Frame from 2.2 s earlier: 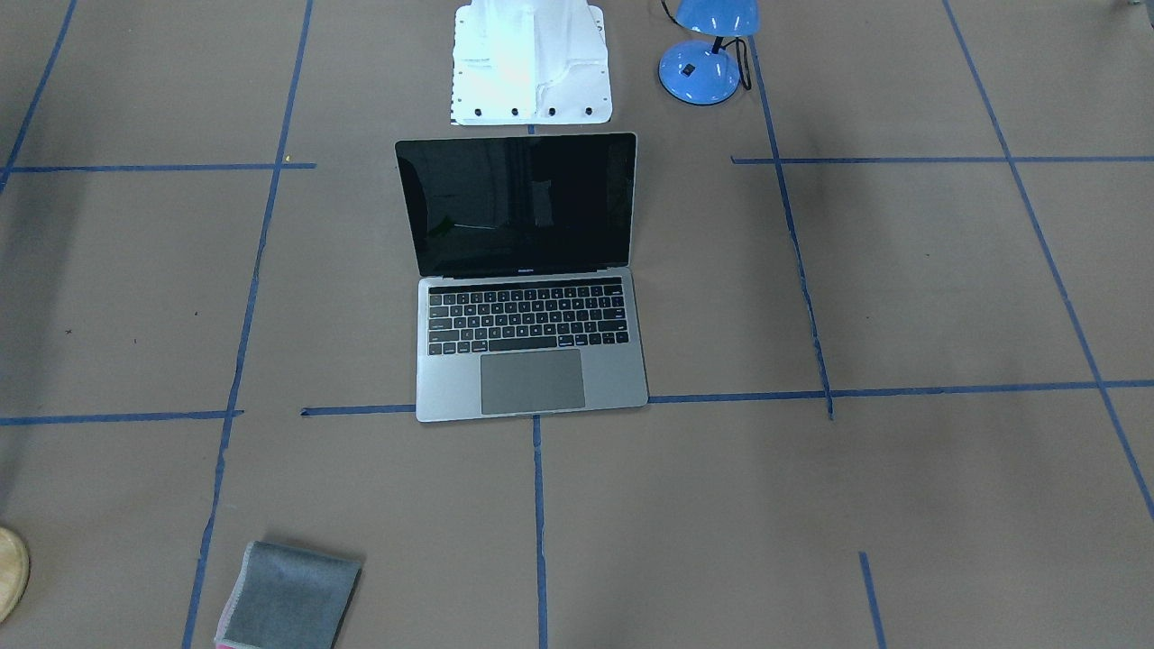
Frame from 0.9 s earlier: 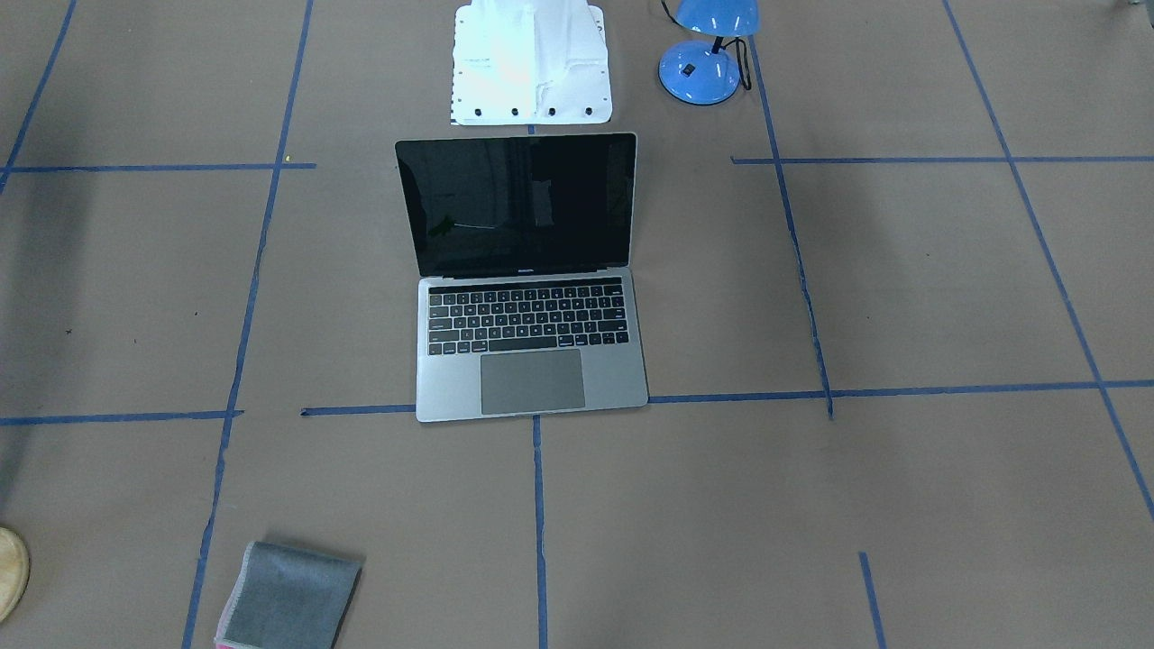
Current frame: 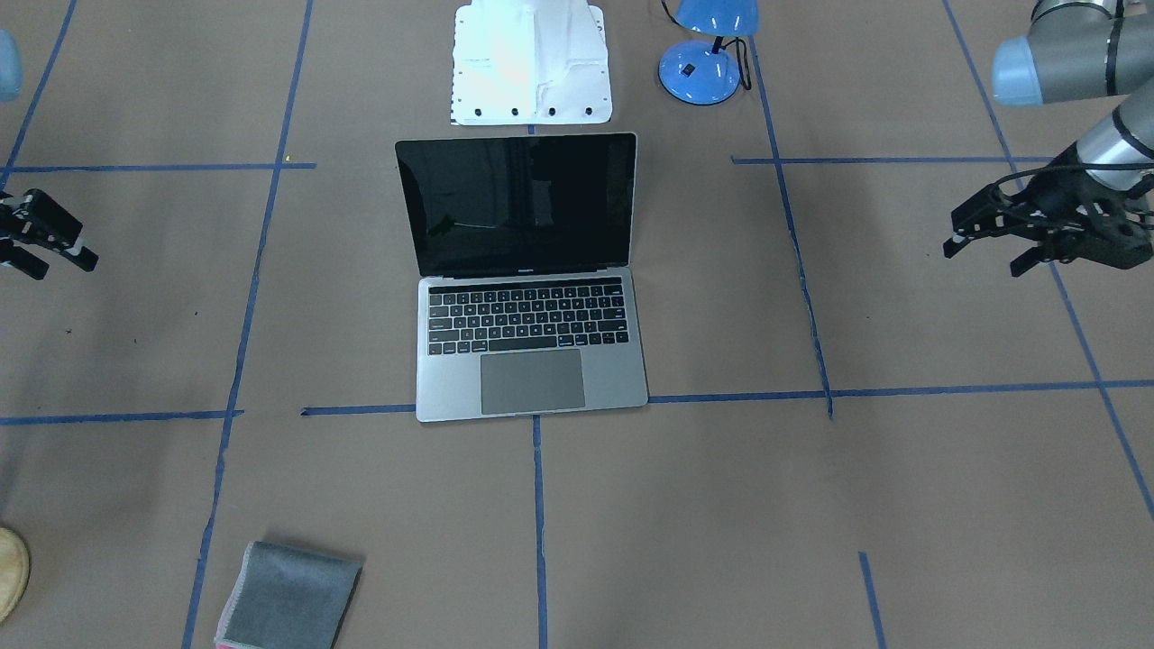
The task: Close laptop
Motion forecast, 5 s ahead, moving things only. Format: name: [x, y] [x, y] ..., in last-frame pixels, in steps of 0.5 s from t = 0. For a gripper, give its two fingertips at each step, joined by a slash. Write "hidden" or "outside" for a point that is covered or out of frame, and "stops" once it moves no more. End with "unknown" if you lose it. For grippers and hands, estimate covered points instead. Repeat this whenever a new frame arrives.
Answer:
robot's left gripper: [1008, 271]/[946, 254] [865, 245]/[819, 230] [741, 212]/[731, 207] [681, 178]/[681, 178] [637, 155]/[637, 155] [625, 134]/[624, 133] [622, 122]/[622, 122] [622, 123]/[622, 122] [623, 123]/[622, 123] [621, 124]/[621, 124] [624, 134]/[624, 133]
robot's right gripper: [79, 268]/[28, 277] [224, 226]/[194, 231] [296, 186]/[287, 188] [311, 135]/[310, 136] [330, 126]/[330, 126] [344, 126]/[344, 126] [357, 124]/[356, 125] [373, 129]/[373, 129] [393, 128]/[393, 128] [394, 148]/[394, 149] [403, 163]/[403, 163]

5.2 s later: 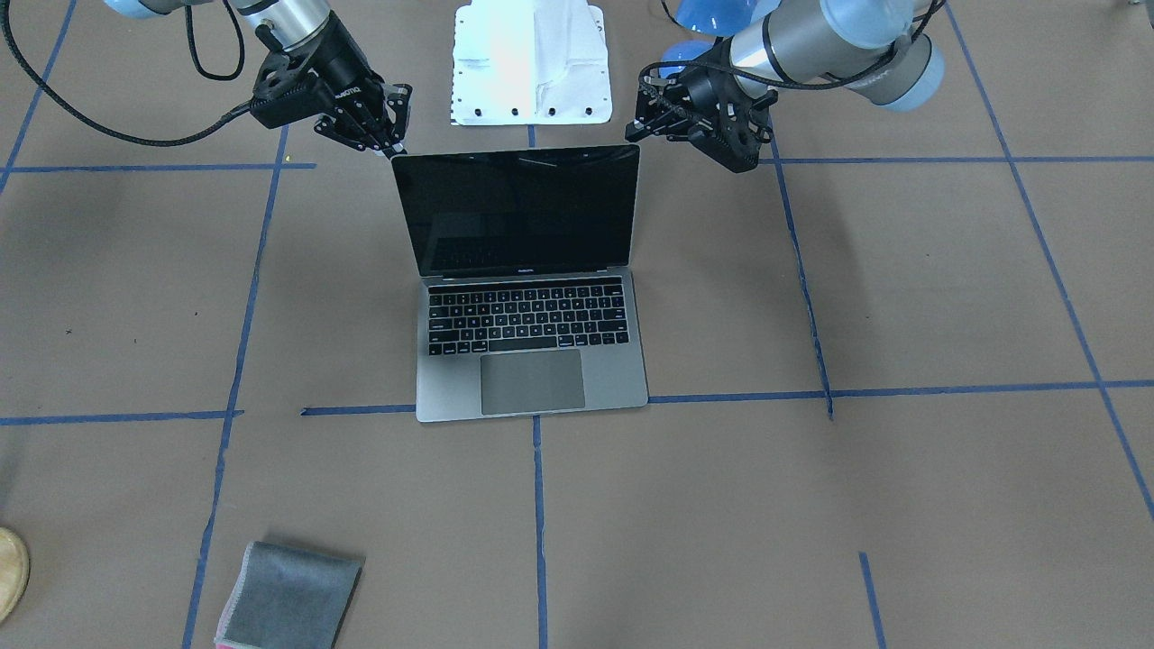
silver laptop: [525, 283] [525, 291] [525, 299] [526, 310] [528, 323] [530, 336] stops
robot's left gripper: [625, 137]/[624, 137] [623, 151]/[623, 151] [618, 179]/[618, 179] [626, 203]/[626, 203] [630, 225]/[630, 225] [630, 248]/[630, 248] [629, 286]/[629, 286] [634, 345]/[633, 345] [636, 375]/[636, 375] [638, 376]/[637, 376] [733, 372]/[686, 374]
robot's right gripper: [400, 167]/[400, 167] [392, 176]/[391, 176] [390, 193]/[390, 193] [400, 213]/[399, 213] [399, 239]/[399, 239] [406, 288]/[406, 288] [401, 323]/[401, 323] [418, 359]/[418, 359] [429, 383]/[429, 383] [435, 381]/[430, 380] [384, 392]/[343, 385]

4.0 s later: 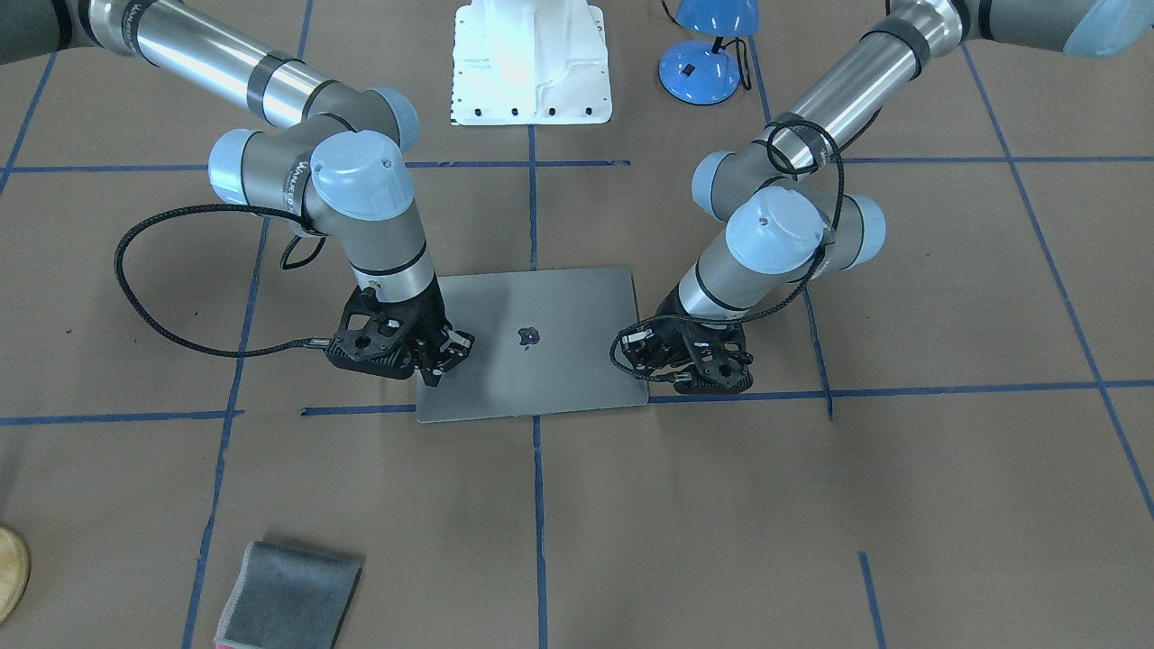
robot's left gripper: [636, 375]/[635, 375] [639, 376]/[638, 376] [745, 371]/[694, 373] [944, 345]/[873, 340] [1146, 300]/[1072, 290] outside/[1136, 238] outside/[1131, 214] outside/[1139, 217] stops
robot's right gripper: [430, 382]/[430, 382] [434, 381]/[429, 380] [374, 392]/[329, 386] [169, 404]/[89, 407] outside outside outside stops

